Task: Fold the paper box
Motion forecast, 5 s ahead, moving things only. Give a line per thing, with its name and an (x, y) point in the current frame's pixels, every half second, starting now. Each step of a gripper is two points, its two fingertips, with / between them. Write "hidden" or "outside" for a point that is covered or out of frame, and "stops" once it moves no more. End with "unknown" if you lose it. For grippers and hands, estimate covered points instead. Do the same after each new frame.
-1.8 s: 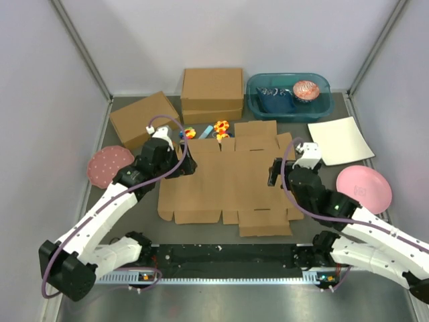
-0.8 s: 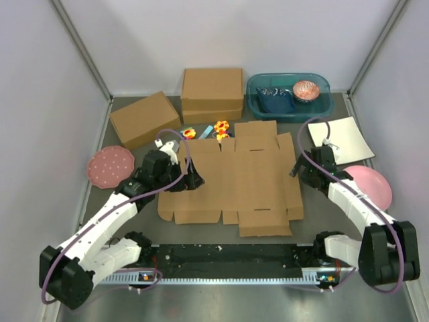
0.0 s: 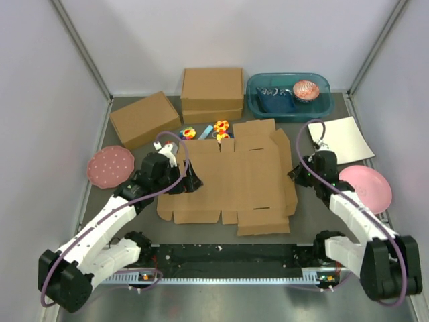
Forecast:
brown cardboard box blank: (231, 179) (231, 173) (231, 167) (223, 167) (213, 177) (207, 186) (208, 182) (212, 174) (233, 170) (216, 176) (215, 192)
robot's left gripper: (182, 185)/(201, 183) (177, 172)/(197, 169) (145, 152)/(165, 145) (117, 149)/(137, 139) (131, 155)/(152, 146) (141, 162)/(161, 153) (149, 171)/(168, 162) (144, 171)/(163, 163) (126, 160)/(146, 151) (127, 162)/(146, 152) (136, 166)/(156, 156)
robot's right gripper: (289, 174)/(290, 174) (279, 160)/(279, 160) (279, 142)/(279, 142) (269, 128)/(269, 128) (273, 134)/(287, 139) (278, 177)/(292, 187) (262, 195)/(272, 202) (266, 164)/(266, 164) (269, 152)/(269, 152) (257, 144)/(257, 144) (273, 161)/(277, 162)

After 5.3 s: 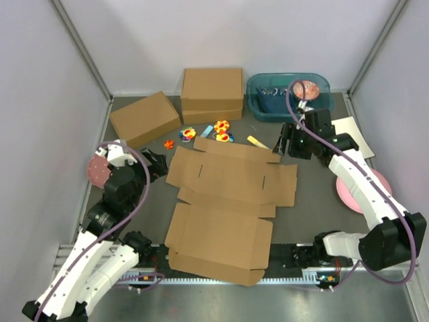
brown cardboard box blank: (226, 208) (226, 208) (226, 208) (231, 209) (243, 208) (243, 206) (244, 207) (246, 209) (246, 209) (245, 210) (242, 211)
robot's left gripper: (142, 163)/(163, 155) (148, 158)/(170, 151) (167, 170)/(186, 164) (184, 169)/(187, 168) (196, 171)/(196, 171) (190, 176)/(190, 176) (194, 179)/(194, 179) (194, 179)/(194, 179) (193, 179)/(193, 179) (193, 179)/(193, 179) (186, 165)/(197, 166)
robot's right gripper: (275, 151)/(289, 153) (271, 159)/(284, 160) (264, 166)/(275, 166) (262, 166)/(272, 166) (261, 157)/(272, 158) (258, 155)/(270, 153) (250, 145)/(263, 137) (237, 143)/(248, 132) (229, 139)/(237, 129) (227, 146)/(230, 143) (232, 143)/(232, 143)

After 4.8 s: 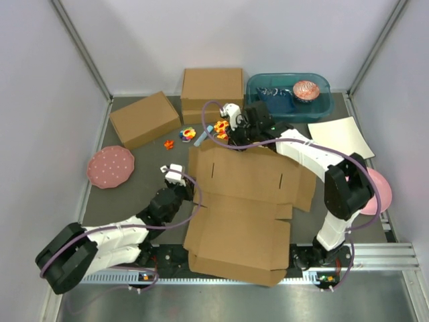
brown cardboard box blank: (245, 210) (238, 213) (231, 216) (227, 220) (227, 224) (227, 228) (227, 228) (228, 227) (234, 226) (235, 227) (237, 230)
robot's left gripper: (191, 177)/(194, 177) (179, 152)/(196, 153) (185, 123)/(193, 123) (205, 139)/(213, 140) (210, 149)/(215, 151) (223, 158)/(224, 158) (188, 147)/(209, 152) (180, 185)/(200, 185) (187, 197)/(201, 198) (196, 196)/(202, 196) (210, 204)/(211, 204)
robot's right gripper: (228, 146)/(228, 145) (234, 145)/(234, 145) (234, 151)/(234, 151) (232, 157)/(232, 157) (232, 158)/(232, 158) (234, 162)/(234, 162) stops

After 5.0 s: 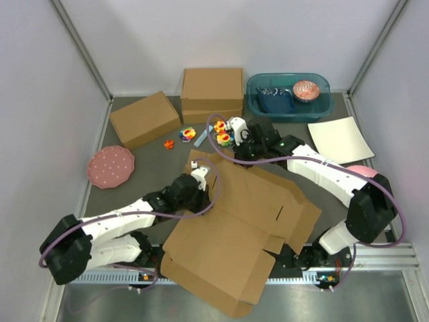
brown cardboard box blank: (237, 230) (235, 231) (235, 231) (234, 233) (236, 235) (243, 232) (245, 211) (245, 211) (245, 211) (248, 213) (248, 214)
robot's left gripper: (211, 205)/(212, 205) (206, 206)/(218, 212) (180, 171)/(201, 171) (179, 164)/(198, 165) (189, 164)/(200, 166) (199, 167)/(199, 167) (198, 147)/(199, 148) (190, 159)/(193, 159) (185, 163)/(199, 163) (193, 157)/(207, 159) (206, 162)/(206, 162)
robot's right gripper: (234, 162)/(234, 162) (235, 164)/(235, 164) (235, 164)/(235, 164) (233, 166)/(233, 166) (235, 168)/(235, 168) (239, 164)/(239, 164) (242, 142)/(242, 142) (241, 154)/(241, 154) (240, 158)/(240, 158) (243, 160)/(243, 160) (245, 159)/(245, 159)

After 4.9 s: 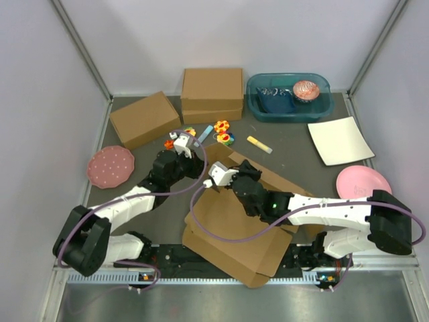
brown cardboard box blank: (249, 214) (247, 214) (245, 215) (244, 216) (250, 220) (257, 222) (258, 222) (257, 222) (255, 223) stops
robot's left gripper: (206, 162)/(207, 162) (208, 166)/(208, 166) (210, 165)/(210, 165) (212, 161)/(212, 161) (217, 185)/(217, 185) (219, 187)/(219, 187) (219, 187)/(219, 187) (220, 188)/(220, 188) (221, 189)/(221, 189) (229, 195)/(229, 195) (225, 198)/(232, 201)
robot's right gripper: (245, 160)/(245, 160) (248, 157)/(248, 157) (250, 157)/(250, 157) (251, 156)/(251, 156) (249, 160)/(249, 160) (253, 168)/(258, 162) (261, 169)/(265, 163) (265, 168)/(265, 168) (264, 172)/(264, 172) (263, 177)/(263, 177) (263, 179)/(263, 179)

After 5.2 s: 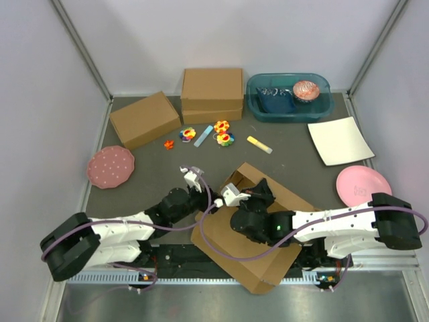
robot's left gripper: (218, 193)/(226, 197) (199, 178)/(211, 182) (203, 186)/(216, 190) (213, 183)/(225, 191) (216, 187)/(229, 198) (224, 186)/(237, 198) (226, 181)/(241, 192) (232, 176)/(246, 189) (243, 180)/(244, 181) (237, 175)/(248, 186) (238, 177)/(248, 188)

